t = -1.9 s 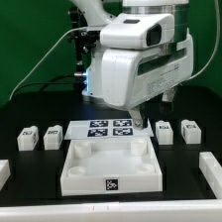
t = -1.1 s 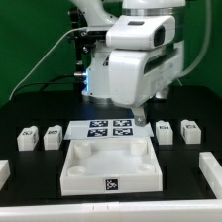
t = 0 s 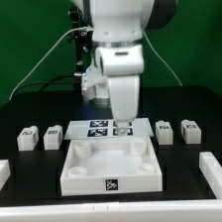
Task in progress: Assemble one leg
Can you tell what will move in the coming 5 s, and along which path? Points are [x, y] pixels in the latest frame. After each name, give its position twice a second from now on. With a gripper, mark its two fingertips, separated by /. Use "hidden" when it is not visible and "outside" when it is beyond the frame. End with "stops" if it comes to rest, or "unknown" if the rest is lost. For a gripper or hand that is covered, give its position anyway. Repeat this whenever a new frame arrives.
white square tabletop: [111, 166] [112, 166] [112, 167] [113, 167] [122, 169] [141, 175] [163, 182] stops
gripper: [124, 132]/[119, 119] [116, 151]/[114, 136] [115, 148]/[114, 140] [114, 145]/[114, 143] [115, 145]/[114, 143] [140, 152]/[140, 151] [158, 158]/[158, 157] [160, 158]/[159, 157] [161, 166]/[156, 151] [161, 167]/[155, 150] [160, 153]/[158, 138]

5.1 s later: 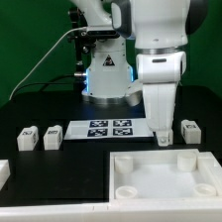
white table leg with tags: [191, 131] [191, 131] [191, 131] [191, 131] [191, 131] [191, 131] [191, 131] [194, 131] [196, 131] [197, 130] [194, 98]
gripper: [162, 148]/[161, 133] [193, 131]/[213, 121] [193, 129]/outside [185, 126]/[218, 121] [184, 122]/[216, 119] [186, 124]/[217, 121] [185, 129]/[214, 126] [187, 132]/[213, 129] [193, 131]/[206, 130] [193, 131]/[206, 130] [188, 107]/[203, 104]

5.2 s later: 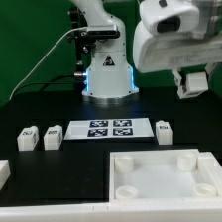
white table leg with tags: [193, 86] [190, 98] [188, 110] [189, 126] [202, 151] [205, 161] [207, 166] [207, 168] stops
gripper: [184, 89]/[200, 86] [195, 82]/[213, 79] [179, 109]/[199, 106] [175, 113]/[194, 111] [189, 142]/[209, 138] [193, 152]/[212, 148] [194, 160]/[213, 156] [195, 161]/[214, 158] [184, 165]/outside [183, 166]/outside [182, 149]/outside

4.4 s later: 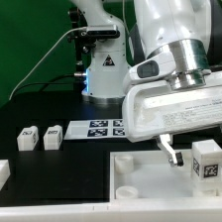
white table leg with tags: [207, 169] [207, 169] [207, 169] [207, 169] [207, 169] [207, 168] [203, 168] [202, 168] [206, 168] stops
gripper: [183, 166]/outside [182, 154]/outside [186, 152]/outside [186, 161]/outside [193, 161]/outside [196, 159]/[218, 154] [195, 154]/[215, 158] [199, 153]/[210, 160] [200, 152]/[219, 161] [180, 155]/outside [189, 158]/outside

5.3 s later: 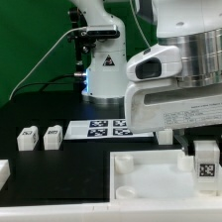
gripper: [196, 155]/[218, 152] [196, 153]/[215, 157] [202, 152]/[210, 160] [194, 151]/outside [188, 157]/outside [196, 158]/outside [201, 155]/outside [209, 156]/[220, 163] [206, 154]/outside [187, 159]/outside [186, 166]/outside

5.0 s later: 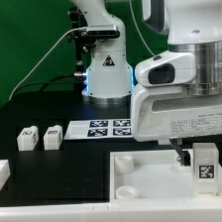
gripper: [186, 166]/outside [196, 163]/[218, 165] [198, 161]/[209, 169] [202, 160]/[211, 171] [190, 160]/outside [179, 166]/outside [190, 164]/[220, 166] [196, 162]/[208, 169] [204, 161]/[207, 170] [193, 159]/outside [185, 163]/outside

